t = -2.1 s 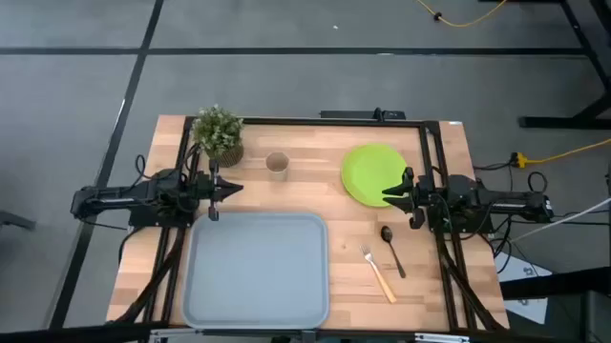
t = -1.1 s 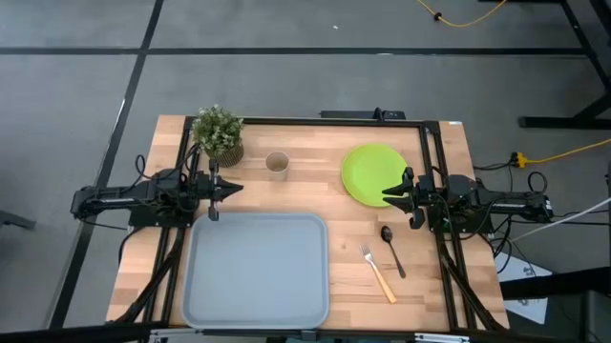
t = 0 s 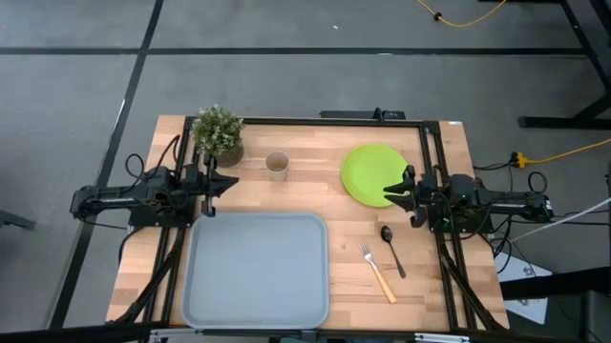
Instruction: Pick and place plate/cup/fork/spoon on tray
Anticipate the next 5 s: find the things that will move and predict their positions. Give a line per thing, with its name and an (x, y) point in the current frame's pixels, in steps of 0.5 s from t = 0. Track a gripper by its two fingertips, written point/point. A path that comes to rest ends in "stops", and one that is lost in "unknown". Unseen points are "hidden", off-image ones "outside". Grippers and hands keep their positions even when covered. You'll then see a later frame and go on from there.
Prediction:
green plate: (376, 175) (376, 175) (376, 175) (376, 175) (376, 175) (376, 174) (358, 189) (327, 215) (297, 241) (271, 259) (255, 267)
robot's right gripper: (385, 196)/(384, 189) (392, 198)/(389, 190) (367, 200)/(367, 192) (374, 196)/(376, 189) (372, 210)/(373, 203) (372, 209)/(373, 203) (373, 198)/(373, 197) (354, 200)/(354, 199) (318, 258)/(318, 258) (297, 284)/(297, 284) (286, 285)/(284, 284)

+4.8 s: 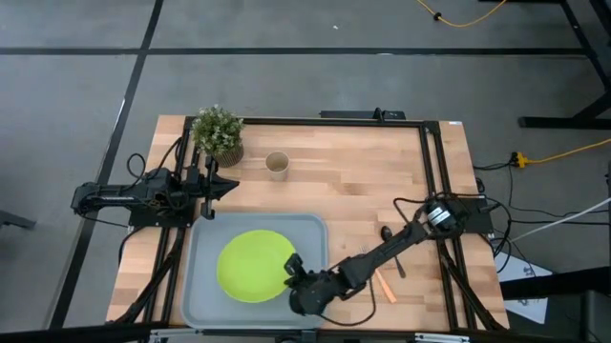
robot's right gripper: (286, 285)/(286, 285) (276, 294)/(275, 291) (275, 295)/(274, 292) (273, 299)/(271, 296) (272, 298)/(271, 295) (266, 277)/(265, 274) (286, 198)/(288, 192) (285, 151)/(286, 147) (276, 163)/(276, 159) (271, 150)/(270, 145) (280, 120)/(281, 114)

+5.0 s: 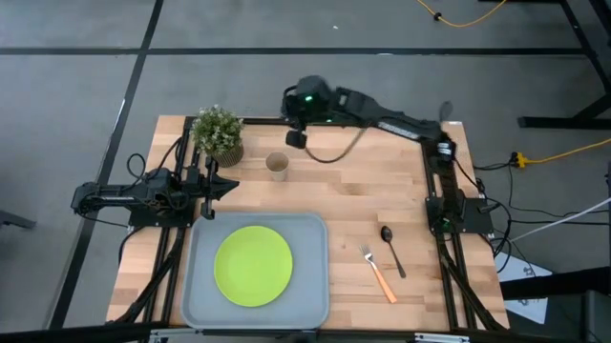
beige cup: (277, 166) (277, 166) hidden hidden hidden (291, 186) (303, 217) (305, 232) stops
robot's right gripper: (280, 120)/(281, 114) (279, 155)/(279, 149) (276, 175)/(275, 170) (278, 177)/(277, 172) (285, 168)/(285, 167) (293, 198)/(293, 198) (300, 232)/(301, 231) (300, 242)/(300, 241) (298, 246)/(299, 244) (297, 247)/(299, 241) (310, 248)/(313, 242)

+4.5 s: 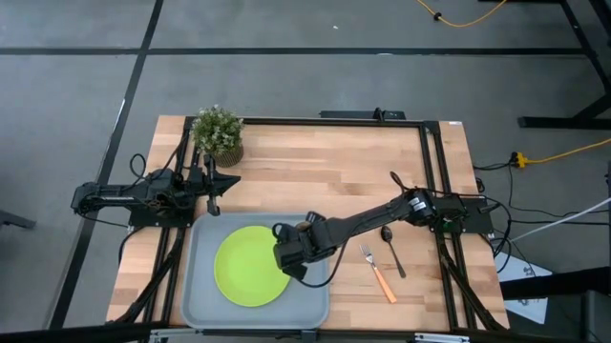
black spoon: (392, 251) hidden hidden hidden hidden hidden hidden hidden hidden hidden (312, 283)
robot's right gripper: (297, 247)/(299, 241) (310, 248)/(313, 242) (340, 248)/(344, 241) (387, 237)/(393, 234) (382, 247)/(388, 245) (388, 249)/(393, 247) (390, 252)/(394, 250) (392, 255)/(392, 255) (362, 262)/(362, 262) (320, 274)/(320, 274) (313, 281)/(314, 281)

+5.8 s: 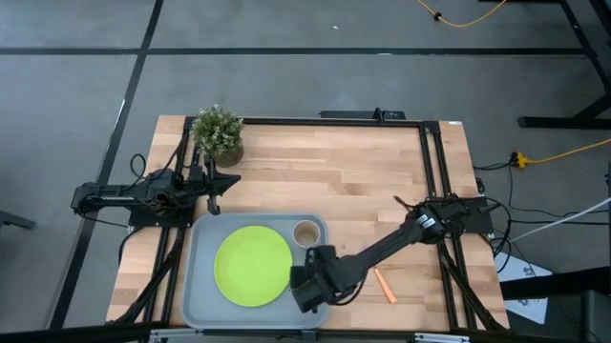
fork with orange handle: (379, 273) (379, 273) (379, 273) (379, 273) (379, 273) (379, 273) (379, 273) (379, 273) (379, 273) (355, 287) (330, 301)
robot's right gripper: (316, 278)/(319, 278) (370, 288)/(372, 288) (398, 253)/(400, 253) (400, 257)/(402, 257) (379, 265)/(386, 261) (370, 272)/(377, 269) (374, 277)/(382, 273) (380, 278)/(387, 275) (381, 276)/(383, 275) (363, 278)/(365, 277) (329, 300)/(332, 300)

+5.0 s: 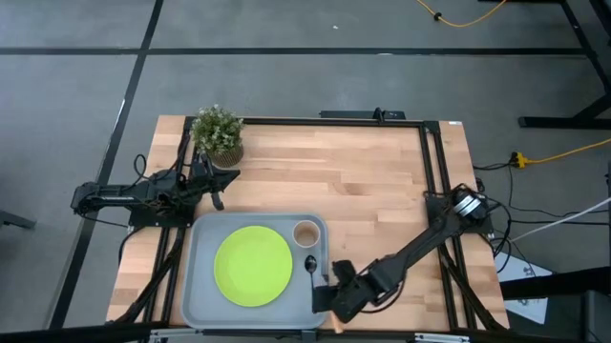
fork with orange handle: (330, 301) (307, 294) (299, 289) stops
robot's left gripper: (240, 172)/(240, 172) (240, 173)/(240, 173) (242, 178)/(242, 178) (242, 180)/(242, 180) (242, 180)/(242, 180) (243, 186)/(243, 186) (241, 188)/(241, 188) (240, 187)/(240, 187) (238, 181)/(238, 181) stops
robot's right gripper: (329, 300)/(332, 300) (300, 296)/(302, 296) (300, 289)/(303, 289) (299, 289)/(304, 289) (293, 293)/(299, 292) (286, 332)/(286, 324) (322, 299)/(319, 292) (355, 255)/(352, 249) (374, 238)/(371, 232) (375, 225)/(373, 219) (384, 211)/(382, 206)

